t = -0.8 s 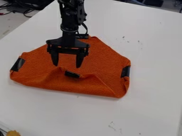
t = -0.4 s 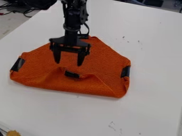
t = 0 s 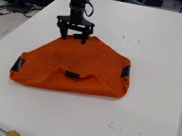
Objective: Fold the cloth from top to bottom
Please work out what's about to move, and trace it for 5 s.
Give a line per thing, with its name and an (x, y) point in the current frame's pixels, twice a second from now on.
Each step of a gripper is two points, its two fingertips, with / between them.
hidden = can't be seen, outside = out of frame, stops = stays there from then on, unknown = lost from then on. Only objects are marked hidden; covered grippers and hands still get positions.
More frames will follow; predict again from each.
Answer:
orange cloth with black tape: (75, 68) (75, 68) (75, 68) (74, 68) (74, 68) (74, 67) (74, 67) (74, 66) (73, 69) (71, 72) (70, 73)
black robot gripper: (64, 40)/(83, 44) (65, 37)/(83, 41) (67, 34)/(83, 37) (68, 32)/(83, 35) (71, 33)/(82, 35) (74, 35)/(81, 36) (76, 35)/(80, 36) (75, 34)/(79, 35) (70, 45)/(74, 45) (65, 55)/(69, 55) (60, 55)/(71, 56)

